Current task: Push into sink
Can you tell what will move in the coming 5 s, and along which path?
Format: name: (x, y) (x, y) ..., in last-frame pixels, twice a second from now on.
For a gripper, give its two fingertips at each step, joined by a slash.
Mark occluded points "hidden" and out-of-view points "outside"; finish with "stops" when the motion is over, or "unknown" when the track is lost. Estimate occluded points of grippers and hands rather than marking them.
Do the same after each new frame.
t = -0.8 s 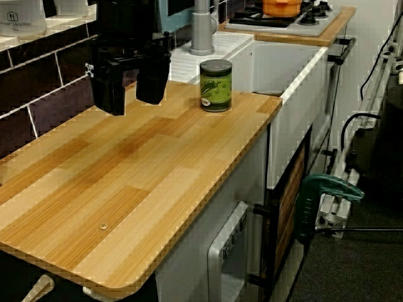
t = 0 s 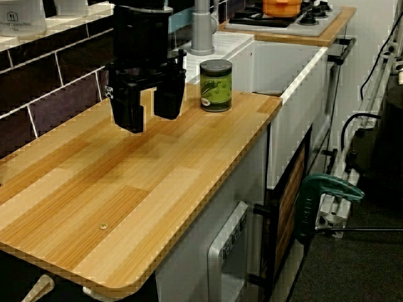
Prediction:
green tin can: (216, 86) (216, 86) (216, 86) (216, 86) (216, 86) (216, 86) (216, 86) (216, 85) (216, 84) (216, 81) (217, 77)
black robot gripper: (129, 129)/(166, 117) (133, 126)/(168, 116) (137, 123)/(171, 115) (143, 124)/(176, 116) (148, 127)/(181, 117) (154, 129)/(186, 117) (159, 120)/(191, 110) (165, 113)/(196, 105) (172, 110)/(202, 103) (177, 105)/(207, 99) (182, 98)/(212, 94)

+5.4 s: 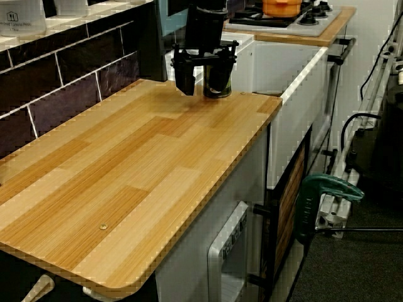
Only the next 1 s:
black robot gripper: (185, 93)/(217, 89) (190, 87)/(223, 85) (193, 83)/(226, 82)

